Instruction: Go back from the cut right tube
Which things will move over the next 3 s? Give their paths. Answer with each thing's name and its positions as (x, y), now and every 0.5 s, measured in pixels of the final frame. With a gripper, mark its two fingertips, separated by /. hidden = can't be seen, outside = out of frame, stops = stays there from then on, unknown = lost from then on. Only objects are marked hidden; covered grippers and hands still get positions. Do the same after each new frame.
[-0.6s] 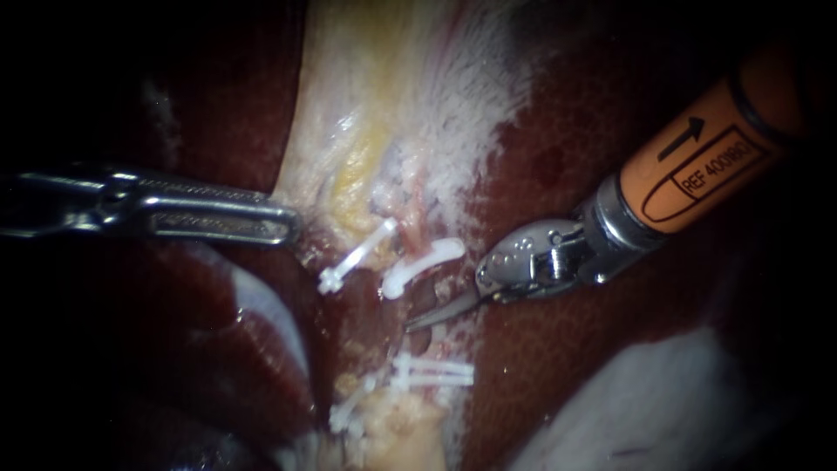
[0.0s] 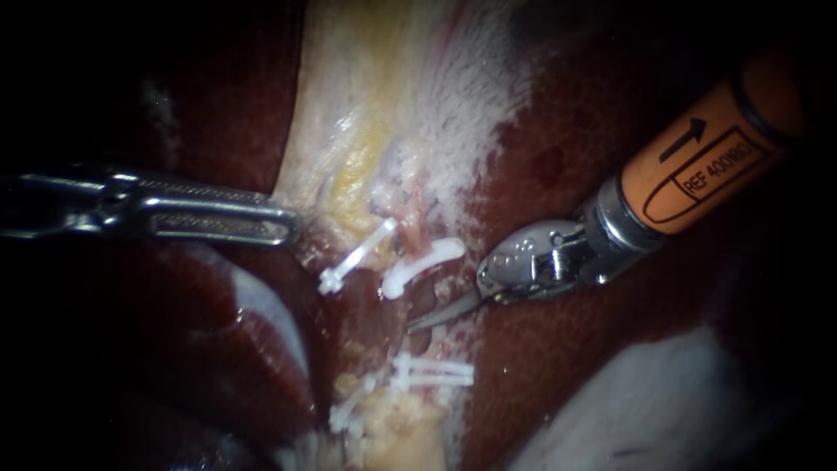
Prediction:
left gripper: (297, 233)/(298, 218) (296, 233)/(297, 218) (293, 233)/(295, 218) (292, 233)/(293, 219) (292, 234)/(293, 219) (304, 230)/(305, 216) (316, 226)/(318, 212)
right gripper: (405, 326)/(408, 331) (407, 307)/(421, 338) (440, 283)/(460, 332) (479, 253)/(504, 318) (542, 203)/(571, 274) (558, 188)/(588, 264) (548, 194)/(578, 271)

